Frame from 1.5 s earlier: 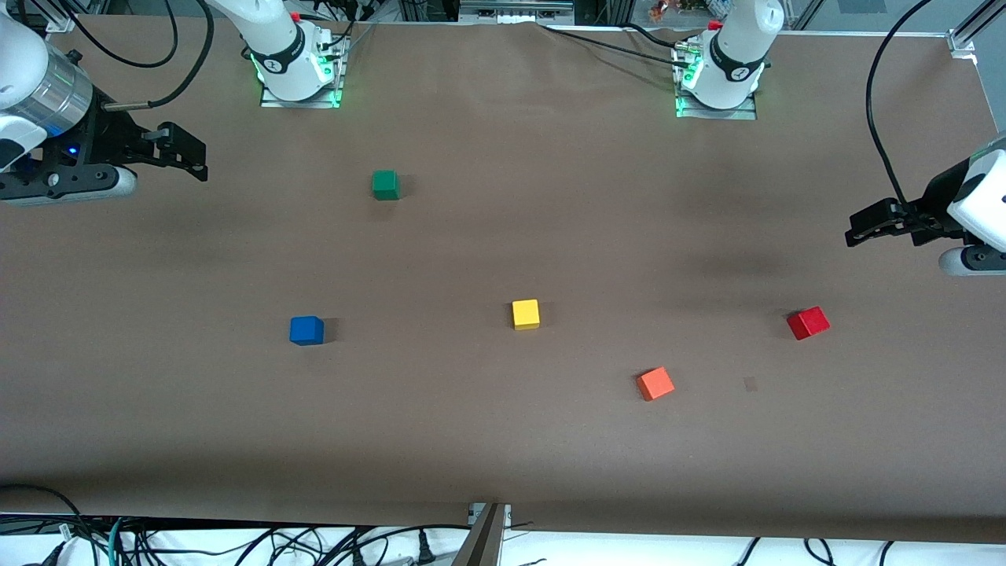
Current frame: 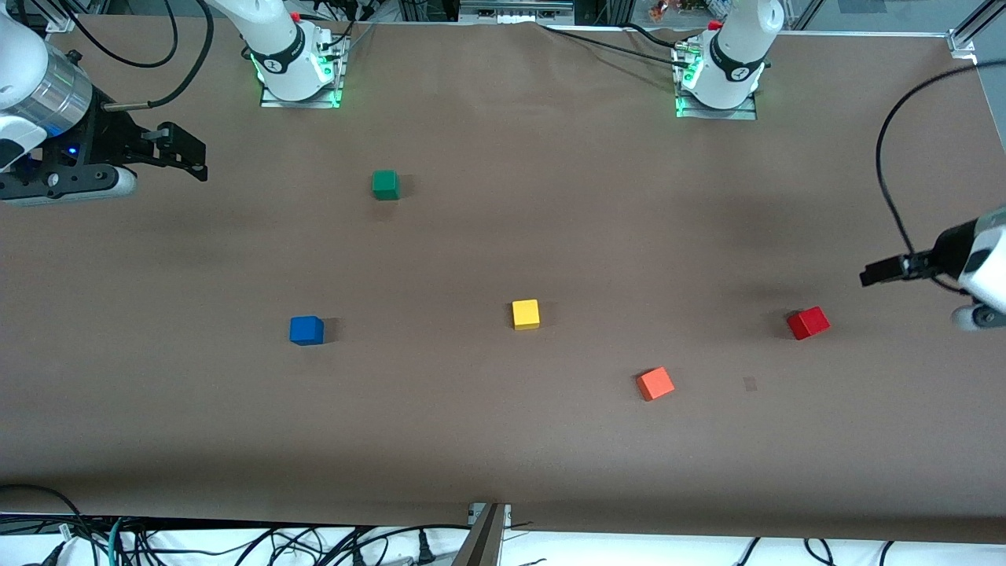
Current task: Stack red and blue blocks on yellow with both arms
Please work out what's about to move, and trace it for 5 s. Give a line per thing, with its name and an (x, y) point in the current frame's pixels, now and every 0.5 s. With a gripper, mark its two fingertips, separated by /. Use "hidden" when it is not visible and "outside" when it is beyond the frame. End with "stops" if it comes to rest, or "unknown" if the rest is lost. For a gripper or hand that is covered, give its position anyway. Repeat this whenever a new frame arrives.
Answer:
red block: (808, 322) (808, 322) (808, 322) (808, 323) (808, 324) (798, 326) (774, 334) (661, 325) (551, 299) (538, 297) hidden
robot's left gripper: (863, 281)/(917, 274) (837, 322)/(882, 311) (815, 328)/(854, 316) (799, 331)/(835, 317) (792, 328)/(825, 315) (796, 327)/(817, 319) (773, 335)/(798, 330) (642, 321)/(669, 317) (542, 298)/(569, 296) (519, 293)/(545, 290) (514, 303)/(539, 299)
robot's right gripper: (138, 183)/(202, 177) (138, 183)/(202, 177) (138, 183)/(202, 177) (129, 183)/(193, 179) (128, 183)/(192, 179) (128, 183)/(192, 179) (129, 183)/(193, 179) (132, 184)/(198, 179) (145, 203)/(208, 199) (169, 253)/(225, 247) (205, 272)/(255, 268)

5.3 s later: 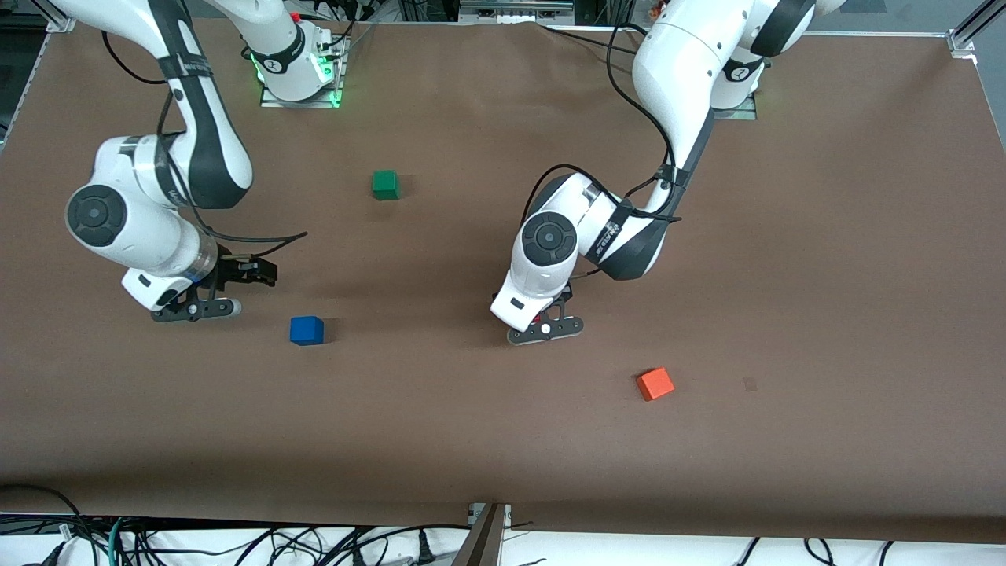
robot's left gripper: (514, 310)/(539, 306) (510, 306)/(535, 303) (510, 307)/(535, 303) (510, 306)/(537, 303) (516, 315)/(560, 307) (643, 345)/(696, 336) (831, 320)/(892, 313) (860, 303)/(921, 294) (869, 303)/(929, 294) (863, 296)/(922, 287) (852, 258)/(911, 250)
robot's right gripper: (223, 286)/(269, 282) (242, 313)/(286, 309) (259, 336)/(302, 332) (274, 338)/(314, 336) (282, 337)/(319, 335) (287, 337)/(320, 336) stops

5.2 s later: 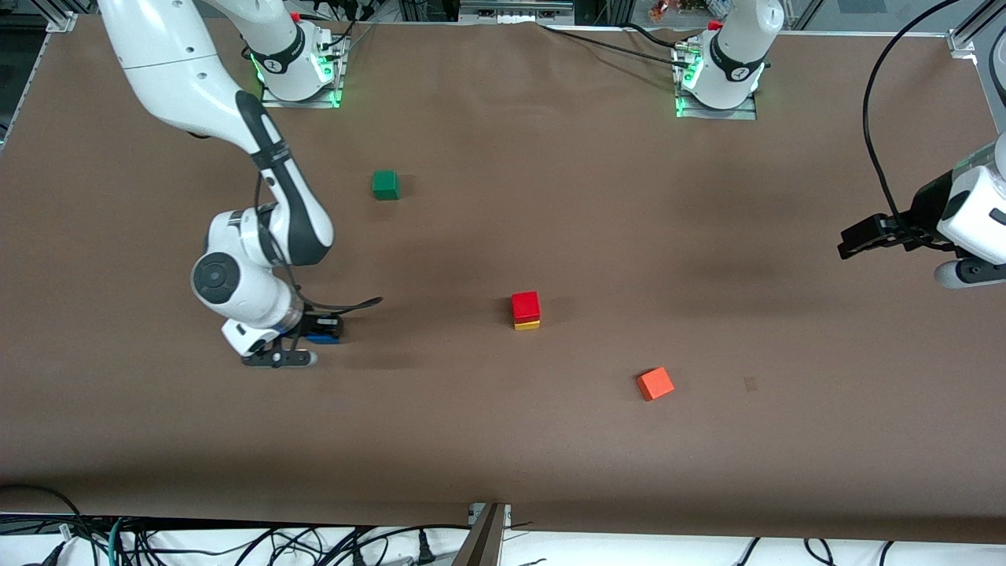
blue block: (324, 330) hidden hidden hidden (527, 294) stops
robot's right gripper: (311, 335)/(335, 335) (405, 305)/(431, 307) (493, 273)/(520, 273) (511, 282)/(538, 282) (516, 294)/(542, 292) (514, 300)/(541, 295) (511, 304)/(538, 297) (513, 309)/(538, 302) (506, 310)/(545, 299) (496, 310)/(540, 298) (422, 303)/(475, 293)

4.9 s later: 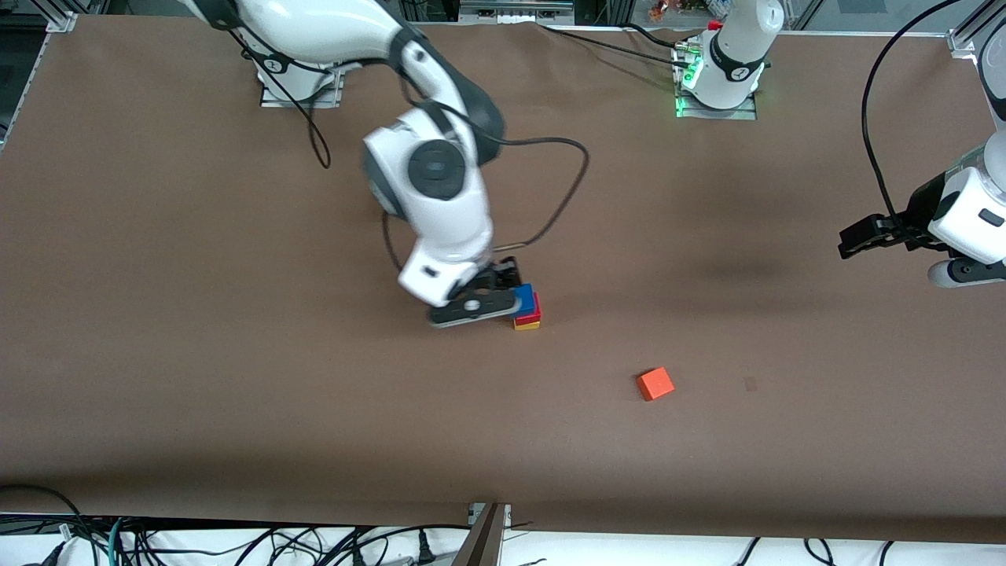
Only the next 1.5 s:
robot's right gripper: (451, 307)/(502, 297) (366, 274)/(425, 264) (257, 216)/(322, 212) (194, 160)/(258, 156)

